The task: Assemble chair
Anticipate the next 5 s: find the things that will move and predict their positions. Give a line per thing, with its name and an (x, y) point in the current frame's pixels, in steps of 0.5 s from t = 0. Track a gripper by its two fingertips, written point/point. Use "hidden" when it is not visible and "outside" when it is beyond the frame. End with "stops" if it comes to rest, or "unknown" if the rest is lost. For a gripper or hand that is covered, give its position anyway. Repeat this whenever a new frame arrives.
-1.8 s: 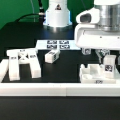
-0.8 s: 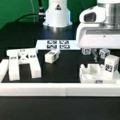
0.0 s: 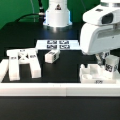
gripper: (104, 64)/outside (108, 63)/(116, 61) (108, 63)/(117, 62) (107, 62)/(117, 63) (107, 62)/(117, 64) (102, 61)/outside (104, 64)/outside (105, 65)/(119, 60) (108, 64)/(115, 62) (106, 64)/(116, 63) (105, 63)/(116, 64)

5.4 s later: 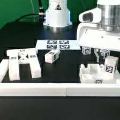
gripper: (104, 63)/(117, 65) (101, 63)/outside (103, 66)/outside (104, 67)/(117, 61) (107, 65)/(113, 63) (107, 64)/(116, 63) (106, 63)/(116, 64) (102, 63)/outside (103, 65)/outside (107, 67)/(119, 61) (108, 68)/(116, 61)

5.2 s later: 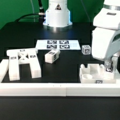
white chair leg: (111, 68) (109, 68) (111, 67) (110, 67) (109, 67) (108, 67) stops
white chair seat: (97, 75) (97, 74) (97, 74) (96, 74) (96, 74) stops
gripper: (109, 67)/(115, 62) (107, 66)/(113, 63) (107, 65)/(116, 65) (103, 65)/(113, 66) (98, 66)/(119, 65) (98, 61)/(113, 57) (85, 51)/(102, 48) (85, 52)/(101, 49) (81, 48)/(97, 45) (59, 42)/(76, 39) (53, 43)/(70, 40)

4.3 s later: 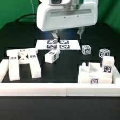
gripper: (61, 42)/(78, 40) (59, 42)/(76, 40) (46, 43)/(65, 42) (44, 42)/(62, 43) (42, 42)/(58, 45) (38, 47)/(55, 49) (40, 46)/(56, 48) (41, 46)/(58, 48) (40, 47)/(57, 49) (40, 48)/(56, 50) (42, 49)/(58, 50)

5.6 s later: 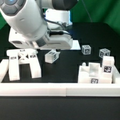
white chair leg: (52, 56) (52, 56) (52, 56) (52, 56) (52, 56) (53, 56) (53, 56) (57, 55) (65, 51) (70, 48) (75, 48)
gripper: (40, 50)/(56, 50) (40, 49)/(56, 51) (41, 50)/(57, 52) (41, 51)/(57, 53) (41, 52)/(57, 54) (42, 55)/(58, 58) (47, 57)/(54, 58) (49, 56)/(56, 58) (60, 51)/(68, 53) (59, 54)/(67, 56) (71, 45)/(80, 46)

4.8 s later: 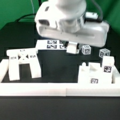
white chair leg: (108, 67) (108, 67) (108, 67) (108, 67) (108, 67) (108, 67) (108, 67) (108, 67) (107, 67) (106, 67) (106, 65)
white chair leg: (73, 46) (78, 51) (87, 53) (85, 56) (85, 57) (86, 59) (85, 58) (83, 57) (83, 59) (84, 61) (84, 63)
white chair seat: (95, 74) (95, 74) (95, 74) (95, 74) (95, 74) (95, 74) (95, 74) (95, 74) (95, 74) (94, 73) (92, 73)
gripper: (67, 48)/(76, 50) (74, 47)/(83, 48) (81, 47)/(91, 48) (81, 50)/(91, 50) (79, 49)/(89, 50) (81, 52)/(91, 52) (81, 51)/(91, 51) (78, 49)/(88, 49) (80, 51)/(90, 52) (79, 53)/(89, 53) (80, 55)/(89, 56)

